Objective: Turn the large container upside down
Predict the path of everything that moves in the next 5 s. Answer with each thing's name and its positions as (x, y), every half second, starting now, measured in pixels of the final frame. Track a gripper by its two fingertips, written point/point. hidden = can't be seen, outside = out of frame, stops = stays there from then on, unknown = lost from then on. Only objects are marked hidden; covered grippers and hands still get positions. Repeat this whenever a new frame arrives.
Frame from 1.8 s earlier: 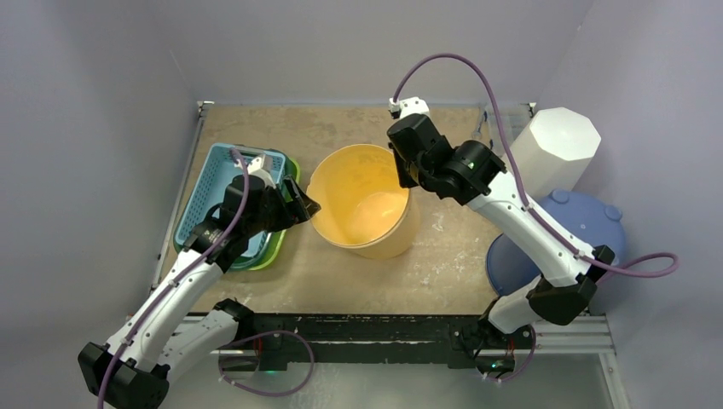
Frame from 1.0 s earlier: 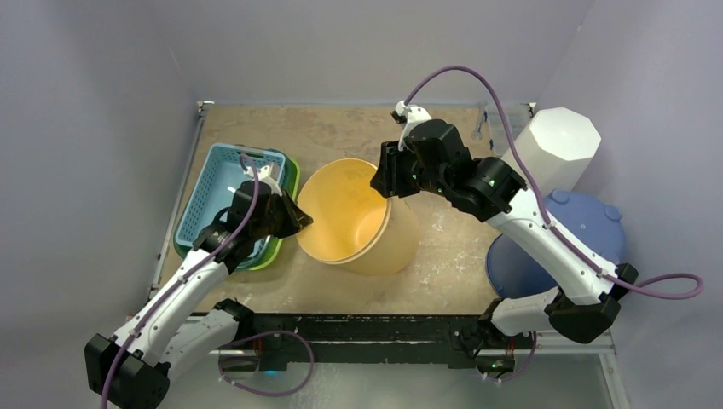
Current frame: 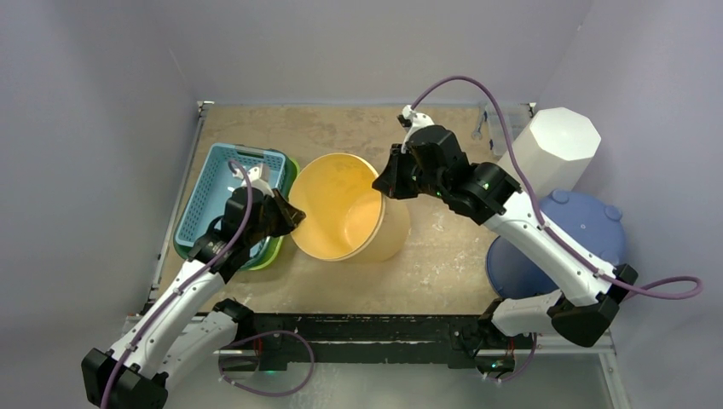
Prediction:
large yellow bucket: (349, 209) (354, 201) (358, 193) (361, 195) (366, 209) (366, 212) (369, 208) (373, 199) (389, 189) (392, 191) (386, 197)
robot's left gripper: (303, 214)/(305, 213) (302, 213)/(323, 206) (298, 209)/(319, 202) (315, 207)/(317, 206) (317, 217)/(319, 216) (317, 220)/(318, 219) (320, 217)/(321, 216) (313, 219)/(330, 212) (301, 212)/(324, 203) (271, 217)/(300, 203) (257, 221)/(287, 205)
robot's right gripper: (377, 185)/(377, 185) (390, 171)/(391, 171) (405, 160)/(407, 160) (395, 174)/(396, 173) (373, 175)/(384, 173) (370, 175)/(384, 173) (378, 173)/(382, 172) (394, 162)/(398, 161) (416, 148)/(421, 147) (407, 160)/(410, 159) (375, 172)/(377, 171)

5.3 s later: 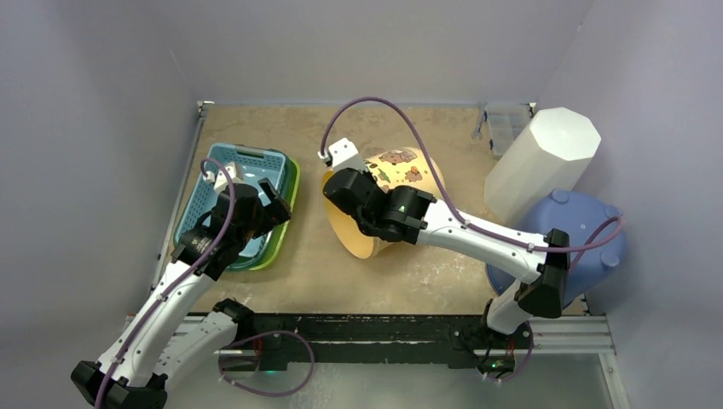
large yellow bucket: (383, 200) (385, 199) (382, 199) (377, 199) (374, 200) (373, 201) (373, 210) (374, 226) (368, 232) stops
robot's left gripper: (258, 221)/(288, 205) (262, 221)/(291, 206) (263, 221)/(292, 204) (260, 223)/(289, 205) (302, 208)/(320, 187) (325, 199)/(336, 182) (328, 190)/(332, 185) (326, 189)/(329, 185) stops
robot's right gripper: (359, 190)/(361, 189) (357, 200)/(358, 198) (352, 205)/(354, 203) (349, 215)/(351, 214) (351, 218)/(353, 216) (351, 218)/(353, 217) (342, 226)/(351, 219) (386, 171)/(420, 168) (397, 193)/(427, 202) (401, 194)/(431, 202) (373, 213)/(398, 192)

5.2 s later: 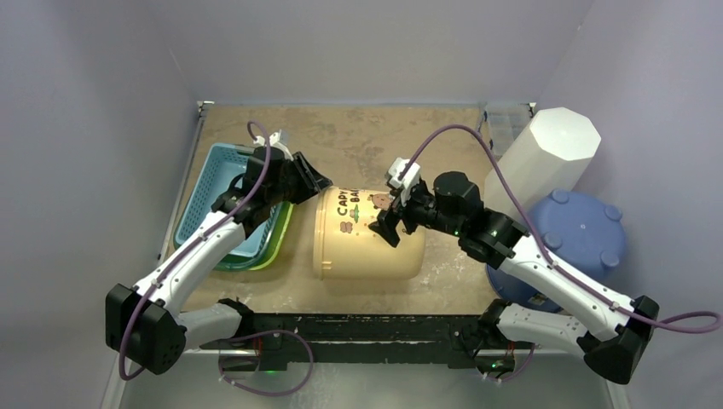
large yellow bucket: (368, 233) (368, 233) (366, 229) (366, 228) (366, 228) (366, 227) (366, 226) (363, 223) (361, 220) (366, 215) (367, 213)
robot's right gripper: (369, 224)/(389, 193) (367, 240)/(378, 204) (368, 238)/(380, 203) (368, 237)/(381, 202) (371, 230)/(389, 198) (394, 189)/(428, 190) (406, 206)/(432, 221) (398, 211)/(419, 226) (396, 206)/(417, 216) (395, 191)/(417, 198) (386, 178)/(409, 182)

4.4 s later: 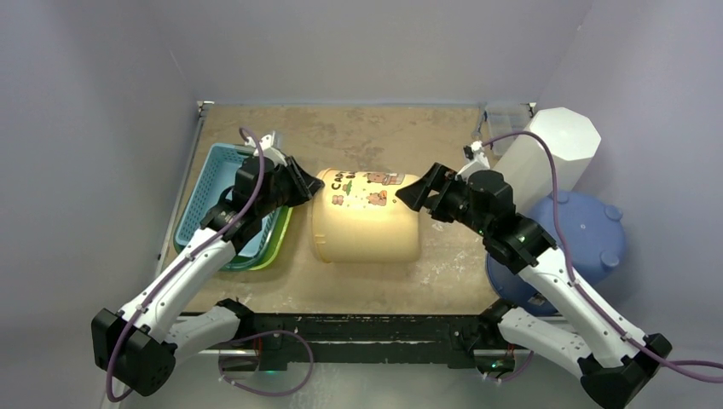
large yellow bucket: (366, 216) (367, 212) (360, 230) (329, 286) (328, 291) (327, 291) (341, 272) (368, 241) (395, 216) (404, 208) (407, 203)
robot's left gripper: (320, 187)/(325, 186) (314, 189)/(318, 187) (310, 201)/(314, 199) (322, 207)/(324, 206) (307, 213)/(322, 206) (264, 209)/(291, 193) (250, 215)/(277, 197) (257, 214)/(284, 197) (261, 214)/(288, 199) (259, 215)/(287, 201) (253, 218)/(282, 204)
robot's right gripper: (396, 193)/(418, 200) (387, 179)/(411, 183) (365, 176)/(388, 174) (342, 202)/(363, 194) (330, 252)/(346, 217) (302, 320)/(305, 272) (301, 305)/(308, 263) (342, 231)/(368, 202) (342, 197)/(378, 178) (313, 299)/(337, 268) (359, 247)/(395, 242)

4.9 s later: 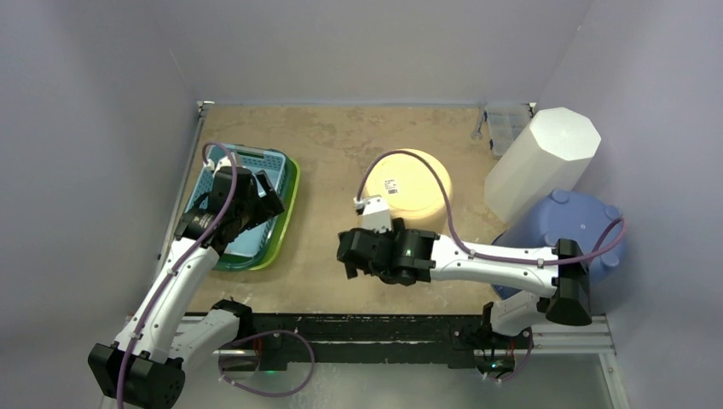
large yellow bucket: (406, 208) (416, 165) (436, 133) (442, 122) (448, 115) stops
light blue perforated basket: (230, 201) (230, 201) (230, 201) (230, 201) (230, 201) (232, 201) (254, 203) (306, 209) (351, 215) stops
dark green tub: (234, 210) (234, 210) (234, 210) (234, 210) (234, 210) (235, 210) (258, 212) (309, 218) (352, 224) stops
lime green tub: (237, 211) (237, 211) (237, 211) (237, 211) (237, 211) (237, 211) (254, 214) (302, 220) (343, 226) stops
robot's left gripper: (253, 218)/(282, 203) (252, 218)/(281, 204) (253, 218)/(281, 204) (253, 220)/(283, 206) (252, 221)/(282, 209) (253, 221)/(280, 213) (287, 220)/(293, 218) (352, 223)/(357, 222) (388, 232)/(399, 232) (326, 208)/(352, 204) (286, 227)/(316, 219)
robot's right gripper: (354, 258)/(390, 249) (398, 184)/(431, 193) (422, 154)/(452, 165) (423, 137)/(453, 146) (428, 134)/(458, 143) (404, 148)/(432, 153) (390, 196)/(410, 197) (398, 192)/(418, 197) (414, 182)/(435, 192) (384, 194)/(406, 199) (381, 204)/(409, 205)

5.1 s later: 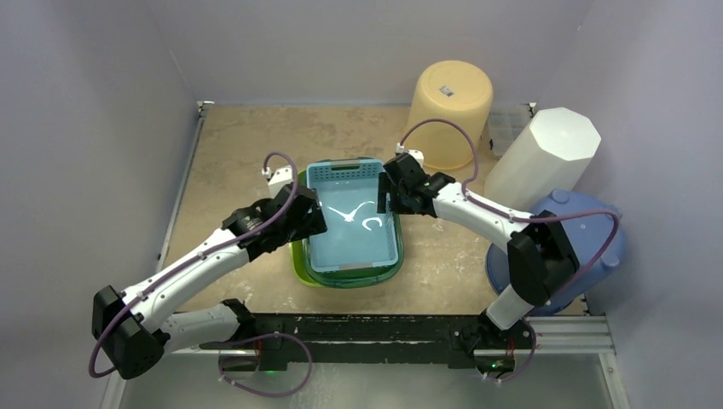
light blue perforated basket: (351, 215) (369, 214) (373, 214) (375, 213) (373, 213) (372, 213) (372, 212) (369, 206) (367, 189) (361, 188) (361, 186)
dark green tub: (352, 224) (369, 223) (373, 223) (375, 223) (373, 223) stops
lime green tub: (343, 226) (360, 224) stops
robot's left gripper: (292, 229)/(322, 221) (320, 229)/(342, 226) (335, 223)/(341, 223) (338, 223)/(340, 223) (338, 220)/(340, 220) (335, 218)/(337, 218) (333, 219)/(335, 219) (315, 214)/(342, 207) (319, 218)/(339, 211) (340, 228)/(355, 220) (338, 231)/(355, 224)
robot's right gripper: (383, 207)/(411, 208) (405, 210)/(428, 216) (404, 206)/(428, 213) (403, 202)/(421, 207) (404, 202)/(419, 207) (404, 205)/(411, 207) (410, 206)/(411, 206) (409, 204)/(409, 204) (407, 193)/(407, 194) (400, 193)/(400, 194) (399, 194)/(399, 194)

